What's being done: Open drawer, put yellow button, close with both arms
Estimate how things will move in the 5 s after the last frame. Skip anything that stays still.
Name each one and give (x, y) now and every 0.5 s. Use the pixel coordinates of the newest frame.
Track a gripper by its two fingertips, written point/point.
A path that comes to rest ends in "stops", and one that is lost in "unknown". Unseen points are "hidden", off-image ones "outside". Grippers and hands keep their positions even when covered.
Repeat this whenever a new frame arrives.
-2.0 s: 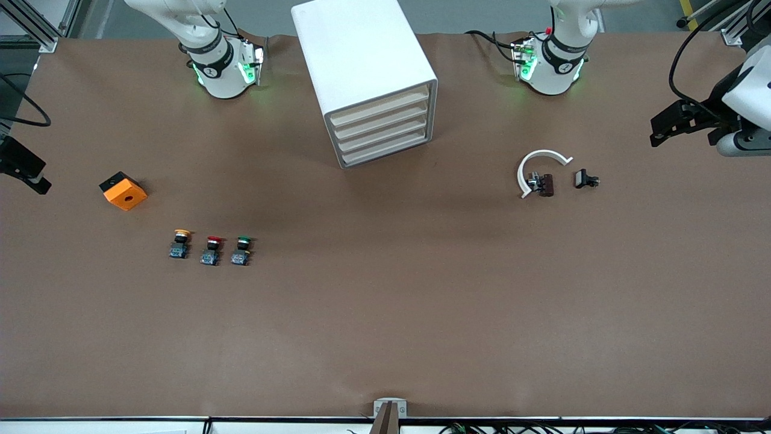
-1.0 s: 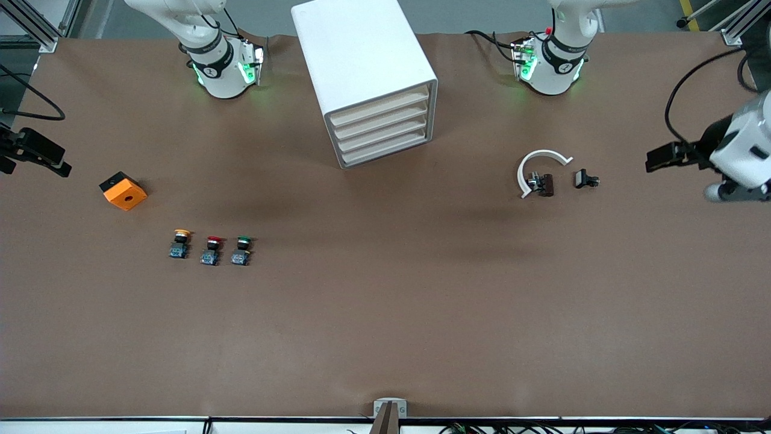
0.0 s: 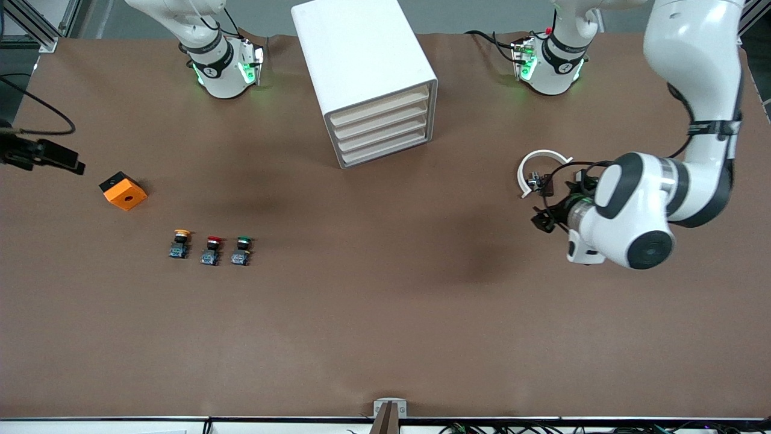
yellow push button: (179, 244) (179, 244) (179, 244) (179, 244) (178, 244) (176, 245) (173, 228) (174, 190) (210, 144) (283, 112) (343, 119)
white drawer: (364, 60) (364, 60) (364, 60) (364, 60) (364, 60) (364, 60) (367, 67) (379, 92) (385, 116) (386, 123) (387, 123)
robot's left gripper: (537, 206)/(566, 182) (486, 194)/(500, 163) (442, 171)/(445, 140) (425, 151)/(425, 123) (405, 130)/(404, 107) (392, 112)/(390, 96) (390, 102)/(390, 98) (403, 123)/(403, 119) (421, 155)/(421, 151) (438, 180)/(437, 158) (488, 216)/(484, 186)
robot's right gripper: (36, 168)/(82, 172) (99, 224)/(135, 227) (142, 235)/(173, 237) (161, 242)/(190, 243) (170, 244)/(189, 244) (172, 245)/(185, 246) (162, 227)/(176, 228) (165, 191)/(180, 195) (195, 137)/(211, 145) (282, 97)/(295, 110) (350, 110)/(359, 123)

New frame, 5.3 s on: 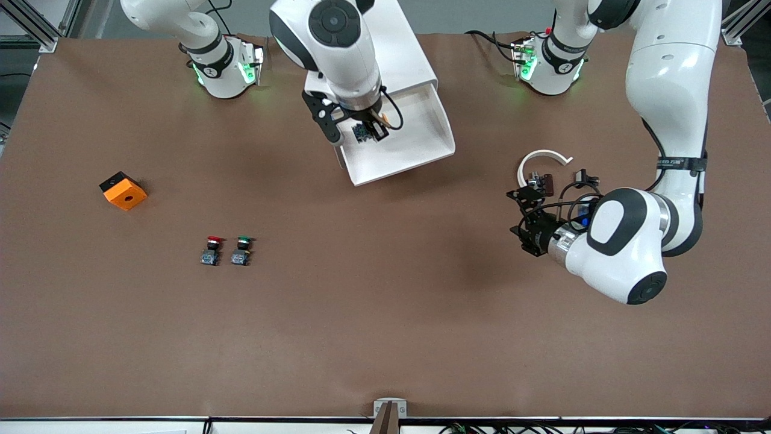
yellow push button: (369, 129) (386, 140) (392, 144) (395, 145) (395, 145) (394, 142) (389, 133) (384, 125) hidden hidden hidden
white drawer: (387, 123) (387, 123) (387, 123) (387, 123) (387, 123) (385, 120) (382, 110) (378, 100) (373, 87) (369, 74) (364, 61)
robot's left gripper: (512, 224)/(508, 192) (547, 238)/(553, 201) (547, 250)/(568, 217) (539, 245)/(573, 223) (482, 237)/(517, 225) (443, 208)/(478, 197) (412, 185)/(446, 173) (395, 161)/(427, 149) (382, 136)/(413, 122) (378, 123)/(408, 108) (386, 143)/(415, 124)
robot's right gripper: (367, 121)/(376, 135) (383, 132)/(391, 145) (392, 136)/(400, 148) (390, 134)/(403, 155) (377, 105)/(396, 138) (312, 50)/(342, 81) (166, 72)/(206, 88) (87, 108)/(131, 117) (47, 132)/(92, 137) (31, 141)/(80, 146) (30, 146)/(79, 148)

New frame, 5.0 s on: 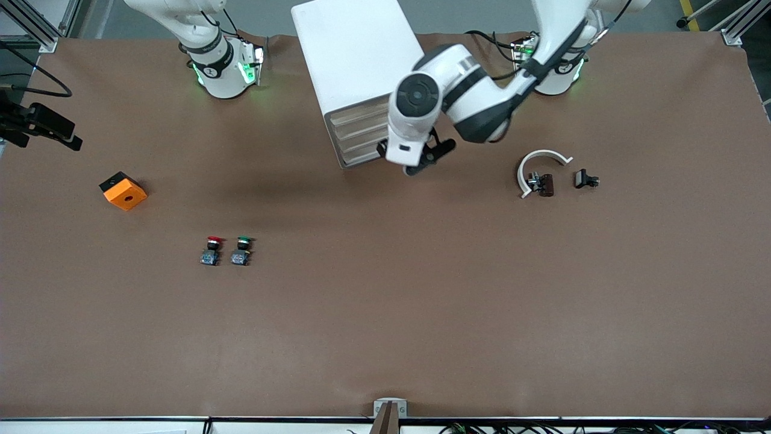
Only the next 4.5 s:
robot's left gripper: (389, 146)/(417, 127) (455, 210)/(482, 187) (531, 246)/(560, 222) (589, 248)/(622, 228) (641, 224)/(683, 208) (664, 201)/(711, 189) (669, 170)/(721, 161) (644, 127)/(695, 123) (646, 127)/(697, 122) (657, 135)/(708, 129)

